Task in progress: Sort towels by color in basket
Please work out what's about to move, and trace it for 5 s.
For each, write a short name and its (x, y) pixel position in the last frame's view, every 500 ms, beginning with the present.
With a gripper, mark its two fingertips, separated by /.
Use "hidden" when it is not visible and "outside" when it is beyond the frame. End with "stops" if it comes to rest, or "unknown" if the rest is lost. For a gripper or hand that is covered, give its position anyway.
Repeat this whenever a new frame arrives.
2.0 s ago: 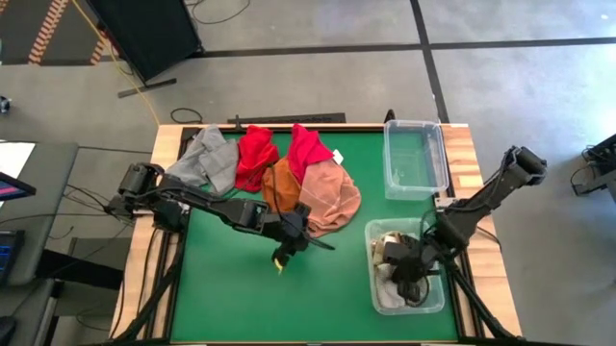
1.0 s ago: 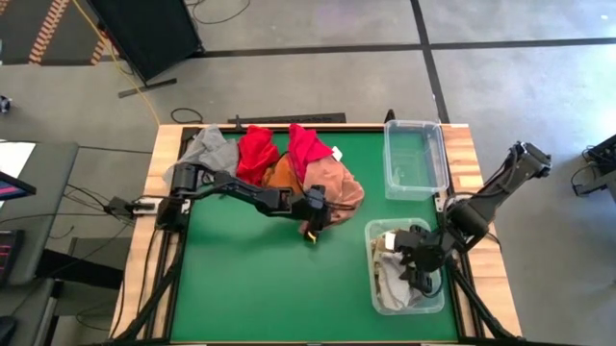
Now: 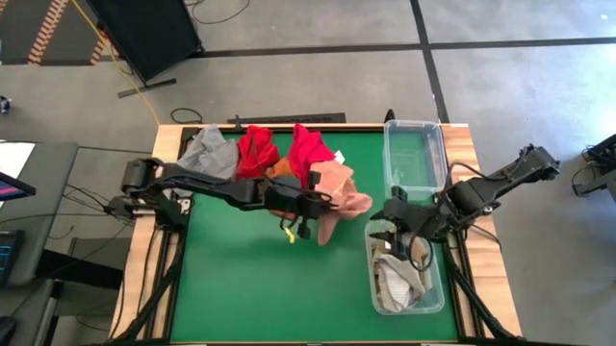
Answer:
salmon pink towel: (337, 199) (330, 206) (322, 214) (316, 221) (313, 225) (318, 221) (333, 206) (344, 195) (349, 188) (355, 182) (357, 182)
orange towel: (284, 186) (285, 190) (285, 193) (286, 196) (287, 196) (288, 197) (292, 199) stops
crimson pink towel: (308, 154) (312, 160) (317, 167) (321, 172) (321, 173) (320, 175) (317, 178) stops
robot's left gripper: (337, 208)/(337, 208) (335, 206)/(335, 206) (330, 208)/(330, 209) (323, 220)/(323, 221) (322, 223)/(322, 223) (324, 214)/(321, 221) (319, 191)/(317, 206) (312, 195)/(310, 210) (303, 212)/(299, 225) stops
robot's right gripper: (369, 236)/(371, 220) (352, 216)/(355, 200) (326, 222)/(329, 205) (308, 225)/(309, 207) (305, 230)/(304, 226) (310, 213)/(310, 213) (343, 185)/(343, 185) (372, 167)/(372, 167) (353, 167)/(354, 167) (383, 144)/(383, 144) (402, 154)/(402, 153)

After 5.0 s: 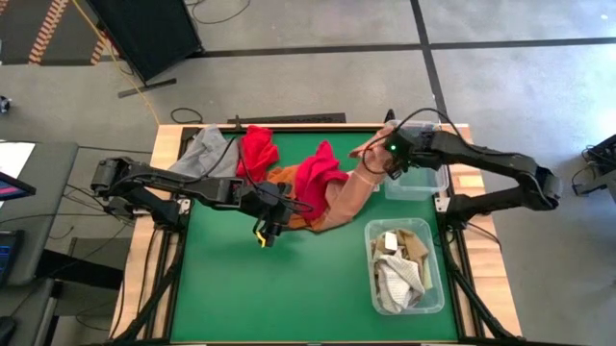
salmon pink towel: (357, 182) (358, 184) (361, 182) (362, 181) (364, 180) (364, 179) (365, 178) (366, 177) (367, 176) (371, 165) (377, 167)
orange towel: (295, 198) (295, 198) (295, 198) (295, 198) (295, 198) (295, 198) (295, 198) (295, 198) (295, 198) (304, 195) (309, 194)
crimson pink towel: (316, 179) (317, 179) (317, 179) (317, 179) (317, 179) (317, 178) (317, 178) (317, 177) (317, 177) (320, 166) (320, 165)
robot's right gripper: (402, 154)/(402, 153) (393, 169)/(395, 168) (399, 167)/(410, 160) (388, 159)/(397, 149) (360, 197)/(361, 182) (357, 201)/(357, 187) (372, 201)/(369, 188) (373, 189)/(369, 179) (365, 182)/(365, 182) (392, 152)/(392, 152) (402, 159)/(402, 158)

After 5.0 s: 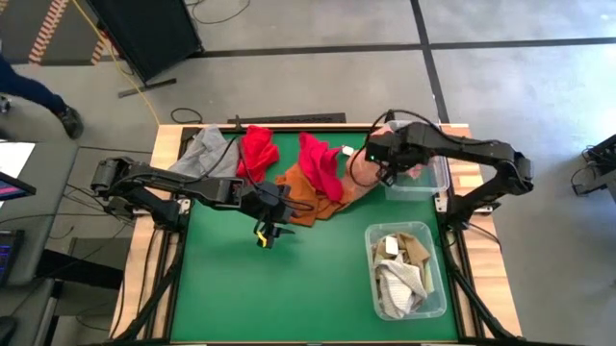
salmon pink towel: (377, 167) (380, 171) (382, 171) (384, 170) (386, 169) (390, 168) (390, 167) (390, 167) (393, 166) stops
robot's right gripper: (402, 159)/(402, 158) (410, 171)/(412, 169) (395, 166)/(408, 153) (368, 197)/(366, 179) (377, 189)/(372, 173) (379, 173)/(377, 164) (376, 163)/(376, 162) (395, 146)/(395, 146) (417, 151)/(418, 150) (426, 169)/(428, 168) (416, 170)/(422, 166)

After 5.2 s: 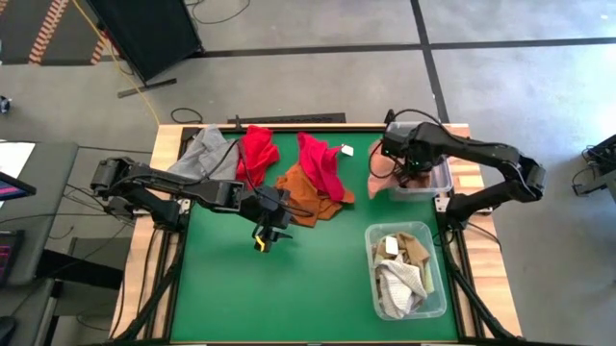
salmon pink towel: (396, 166) (396, 166) (396, 165) (397, 164) (399, 162) (400, 161) (401, 160) (398, 163) (392, 168) (384, 174) (383, 179)
clear plastic basket: (419, 161) (419, 161) (419, 161) (419, 161) (419, 161) (419, 161) (417, 161) (410, 164) (403, 169) (396, 175) (393, 178)
robot's right gripper: (418, 171)/(430, 164) (402, 168)/(414, 158) (383, 199)/(385, 182) (379, 196)/(378, 180) (380, 170)/(381, 168) (405, 153)/(405, 153) (413, 170)/(414, 169) (392, 176)/(393, 175) (373, 191)/(374, 190) (385, 183)/(386, 182) (397, 182)/(398, 181)

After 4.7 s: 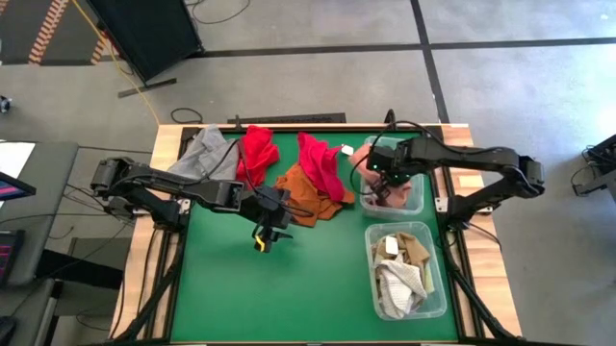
robot's left gripper: (297, 223)/(293, 236) (297, 223)/(293, 236) (297, 222)/(293, 235) (297, 215)/(293, 228) (297, 214)/(293, 228) (297, 215)/(293, 228) (296, 215)/(293, 228) (296, 213)/(293, 227) (297, 200)/(295, 213) (305, 196)/(303, 209) (304, 197)/(303, 211)
robot's right gripper: (391, 179)/(392, 178) (395, 184)/(396, 184) (390, 187)/(395, 183) (377, 181)/(387, 171) (373, 170)/(381, 162) (376, 176)/(379, 172) (380, 178)/(384, 174) (362, 173)/(365, 168) (357, 233)/(358, 227) (351, 263)/(351, 256) (345, 263)/(346, 256)

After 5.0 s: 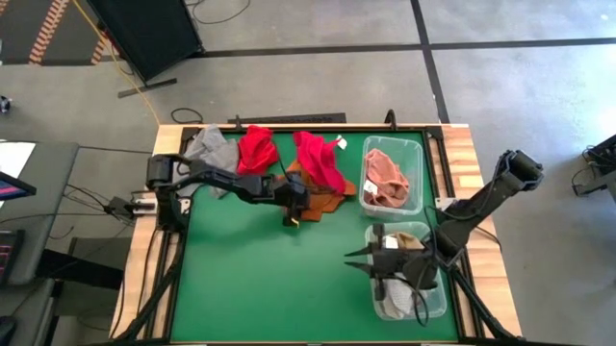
orange towel: (314, 191) (310, 202) (304, 202) (302, 205) (302, 218) (298, 233) (303, 230) (307, 227) (309, 230) (309, 237) (309, 244)
crimson pink towel: (319, 160) (317, 166) (314, 167) (312, 169) stops
robot's left gripper: (304, 197)/(303, 211) (300, 211)/(300, 212) (292, 203)/(292, 204) (294, 202)/(294, 203) (291, 209)/(291, 210) (301, 230)/(301, 230) (308, 222)/(307, 224) (296, 211)/(290, 230) (294, 210)/(290, 231) (293, 224)/(291, 235) (296, 234)/(295, 237)

